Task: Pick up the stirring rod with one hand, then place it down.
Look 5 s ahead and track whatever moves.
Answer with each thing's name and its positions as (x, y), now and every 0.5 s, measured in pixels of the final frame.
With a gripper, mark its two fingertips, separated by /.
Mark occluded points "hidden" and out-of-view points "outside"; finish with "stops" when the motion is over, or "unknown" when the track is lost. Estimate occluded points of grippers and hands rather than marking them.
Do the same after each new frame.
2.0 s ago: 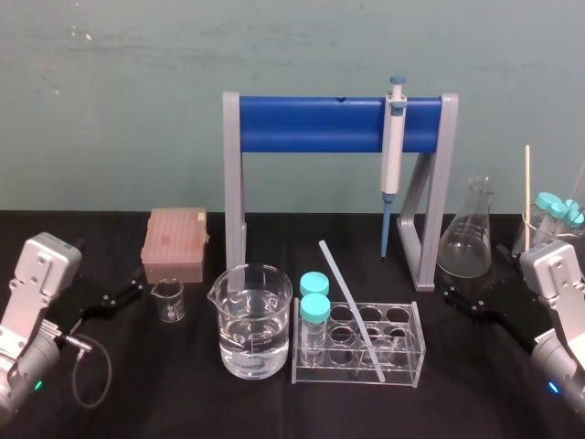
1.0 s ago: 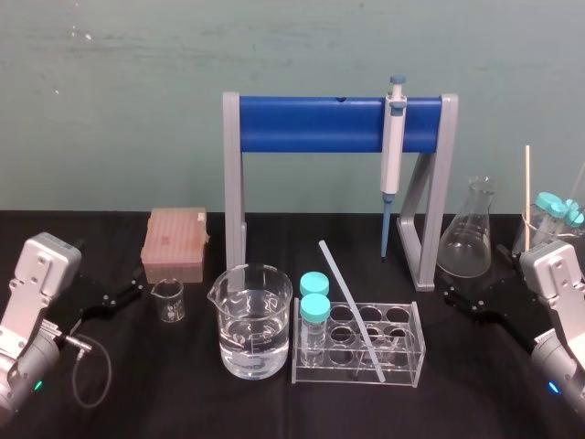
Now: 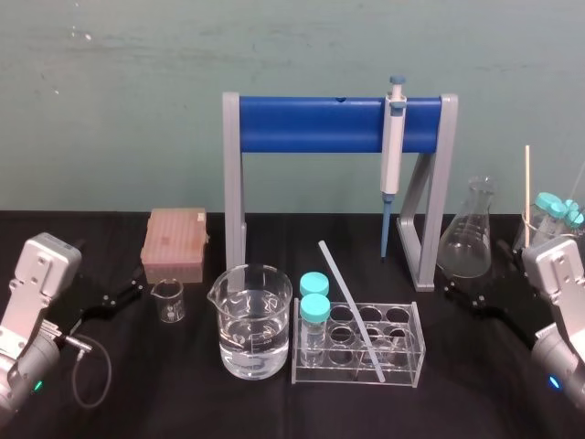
white plastic stirring rod: (352, 311) (352, 311) (352, 311) (352, 311) (352, 311) (352, 311) (352, 311) (354, 306) (359, 278) (384, 242) (409, 206)
robot's right gripper: (444, 270)/(494, 244) (380, 241)/(423, 221) (324, 267)/(361, 242) (303, 270)/(340, 244) (293, 273)/(330, 245) (296, 270)/(327, 247) (306, 263)/(320, 253) (314, 257)/(318, 255) (326, 227)/(330, 224) (363, 180)/(367, 177) (403, 127)/(407, 124)

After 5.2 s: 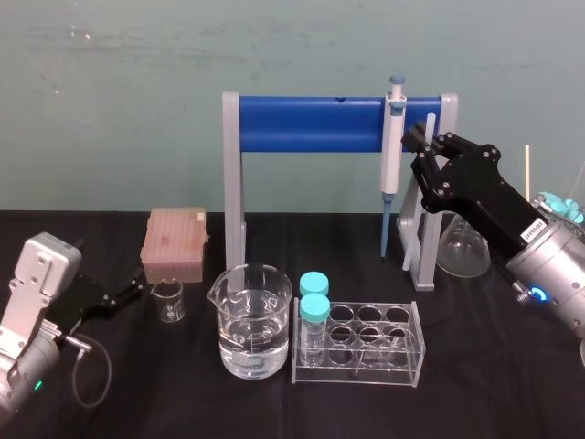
white plastic stirring rod: (419, 192) (419, 194) (416, 198) (413, 201) (410, 202) (407, 206) (401, 214) (397, 217) (397, 217) (393, 229) (384, 257)
robot's right gripper: (407, 129)/(412, 126) (408, 131)/(413, 128) (404, 135)/(408, 132) (400, 138)/(404, 135) (398, 139)/(402, 136) (396, 141)/(400, 138) (386, 154)/(389, 151) (382, 157)/(385, 154) (383, 156)/(387, 153) (383, 158)/(387, 155) (362, 207)/(365, 204)

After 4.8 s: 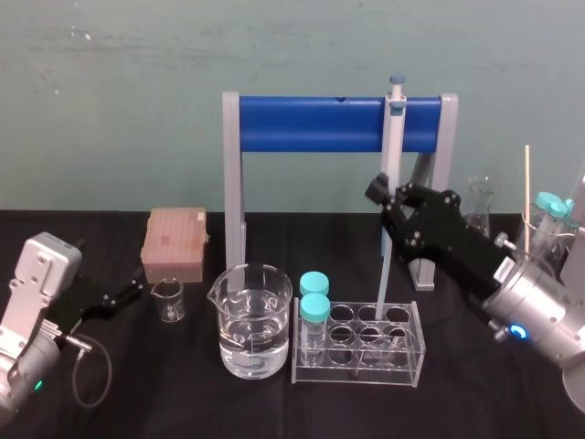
white plastic stirring rod: (387, 244) (380, 276) (374, 267) (370, 281) (366, 298) (366, 303) (365, 303) (356, 309) stops
robot's right gripper: (369, 184)/(373, 180) (360, 219)/(363, 216) (354, 213)/(357, 209) (350, 228)/(353, 225) (345, 245)/(348, 243) (345, 250)/(348, 247) (344, 249)/(349, 246) (333, 254)/(353, 236) (325, 262)/(362, 231) (396, 262)/(439, 239) (462, 265)/(514, 253)

